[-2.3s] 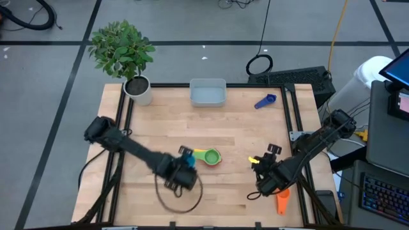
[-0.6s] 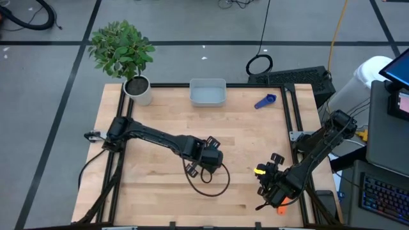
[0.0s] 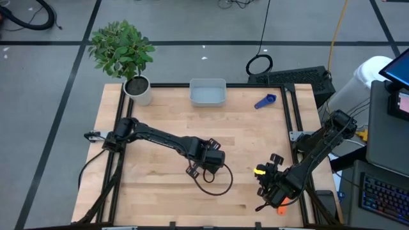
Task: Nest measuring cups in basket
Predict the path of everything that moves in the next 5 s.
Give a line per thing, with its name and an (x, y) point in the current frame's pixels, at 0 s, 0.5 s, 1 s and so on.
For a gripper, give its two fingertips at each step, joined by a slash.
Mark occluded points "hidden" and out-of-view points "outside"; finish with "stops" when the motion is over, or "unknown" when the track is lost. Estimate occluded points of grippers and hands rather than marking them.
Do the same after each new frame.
orange measuring cup: (282, 199) (282, 199) (282, 199) (282, 199) (282, 199) (282, 199) (282, 199) (274, 198) (250, 192) (221, 174) (209, 158)
robot's left gripper: (208, 161)/(207, 161) (208, 160)/(207, 162) (209, 159)/(207, 162) (209, 155)/(206, 160) (205, 151)/(202, 156) (196, 157)/(194, 162) (191, 167)/(189, 172) (185, 168)/(184, 173) (179, 174)/(178, 180) (178, 178)/(177, 183) (180, 174)/(179, 179)
robot's right gripper: (259, 174)/(261, 169) (258, 174)/(261, 169) (258, 175)/(260, 169) (258, 175)/(260, 169) (273, 184)/(273, 178) (280, 189)/(279, 183) (278, 190)/(277, 184) (278, 188)/(278, 188) (257, 184)/(257, 184) (224, 167)/(224, 167) (215, 152)/(215, 152)

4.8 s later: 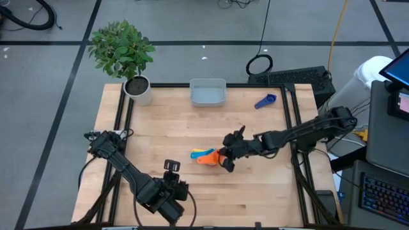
robot's left gripper: (178, 178)/(177, 183) (181, 172)/(180, 177) (181, 172)/(180, 177) (181, 172)/(180, 177) (181, 175)/(180, 180) (186, 182)/(185, 188) (200, 170)/(199, 184) (198, 153)/(197, 170) (200, 149)/(201, 166) (197, 146)/(197, 163) (194, 144)/(194, 160)
robot's right gripper: (218, 152)/(218, 152) (212, 152)/(212, 152) (214, 151)/(214, 151) (213, 153)/(214, 151) (212, 154)/(214, 149) (211, 148)/(212, 142) (224, 150)/(226, 144) (232, 152)/(233, 146) (235, 153)/(236, 147) stops

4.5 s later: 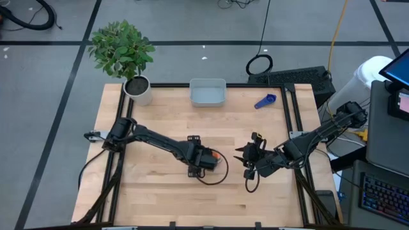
robot's left gripper: (197, 146)/(197, 163) (194, 144)/(194, 160) (194, 145)/(194, 158) (193, 150)/(193, 158) (192, 148)/(191, 162) (183, 137)/(185, 154) (184, 140)/(186, 157) (184, 149)/(184, 165) (179, 155)/(179, 173) (176, 160)/(175, 176) (176, 160)/(176, 176)
robot's right gripper: (234, 156)/(235, 150) (234, 156)/(235, 150) (236, 150)/(237, 144) (239, 145)/(241, 140) (238, 143)/(240, 138) (242, 128)/(244, 124) (251, 108)/(255, 105) (251, 101)/(254, 97) (262, 103)/(264, 96) (267, 104)/(269, 96) (270, 108)/(273, 100)

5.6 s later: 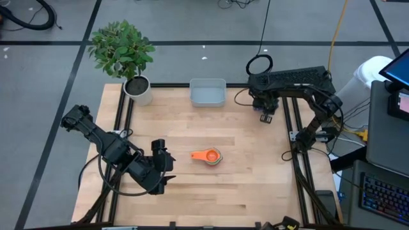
dark blue measuring cup: (265, 103) hidden (235, 133) (217, 151) (208, 158) stops
robot's left gripper: (176, 161)/(176, 176) (175, 158)/(175, 174) (175, 154)/(176, 166) (178, 155)/(179, 165) (178, 156)/(179, 164) (178, 157)/(178, 166) (177, 158)/(178, 166) (177, 159)/(178, 167) (177, 159)/(178, 167) (177, 159)/(178, 167) (181, 160)/(182, 170)
robot's right gripper: (270, 110)/(270, 110) (260, 118)/(260, 118) (240, 136)/(240, 136) (222, 160)/(222, 160) (212, 160)/(212, 160) (209, 161)/(209, 161) (210, 161)/(210, 161) (213, 162)/(213, 162) (209, 164)/(210, 162) (208, 166)/(209, 160) (212, 158)/(212, 150)

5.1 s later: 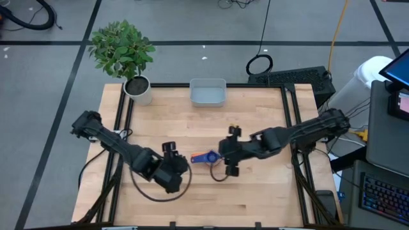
robot's left gripper: (182, 160)/(183, 171) (190, 151)/(191, 168) (195, 150)/(195, 166) (198, 150)/(198, 166) (198, 147)/(199, 163) (199, 150)/(199, 166) (199, 150)/(198, 166) stops
robot's right gripper: (217, 156)/(217, 148) (237, 158)/(239, 150) (249, 161)/(252, 154) (251, 162)/(253, 154) stops

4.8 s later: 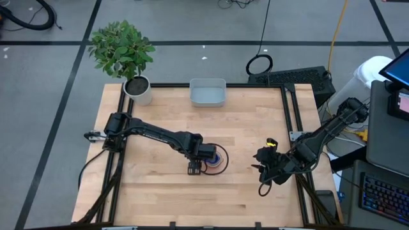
light blue measuring cup: (209, 158) (209, 158) (209, 158) (209, 155) (207, 146) (203, 120) (204, 93) (203, 81) (206, 81) stops
orange measuring cup: (209, 157) (209, 157) (209, 157) (209, 155) (207, 146) (203, 119) (203, 92) (202, 80) (205, 81) stops
dark blue measuring cup: (208, 157) (208, 157) (208, 157) (208, 155) (207, 145) (202, 119) (202, 91) (201, 79) (204, 79) stops
green measuring cup: (210, 158) (210, 158) (210, 158) (209, 156) (208, 147) (204, 120) (205, 93) (204, 82) (206, 82) stops
yellow measuring cup: (210, 159) (210, 159) (210, 159) (210, 157) (209, 147) (204, 121) (206, 94) (205, 82) (207, 83) stops
red measuring cup: (211, 160) (211, 160) (211, 160) (211, 157) (209, 148) (205, 122) (207, 95) (207, 84) (208, 84) stops
robot's left gripper: (198, 152)/(198, 163) (199, 152)/(198, 163) (200, 154)/(199, 161) (200, 153)/(199, 159) (197, 146)/(197, 152) (194, 119)/(195, 125) (194, 92)/(194, 98) (194, 79)/(193, 86) (197, 79)/(197, 85) (200, 79)/(200, 86) (200, 81)/(200, 86)

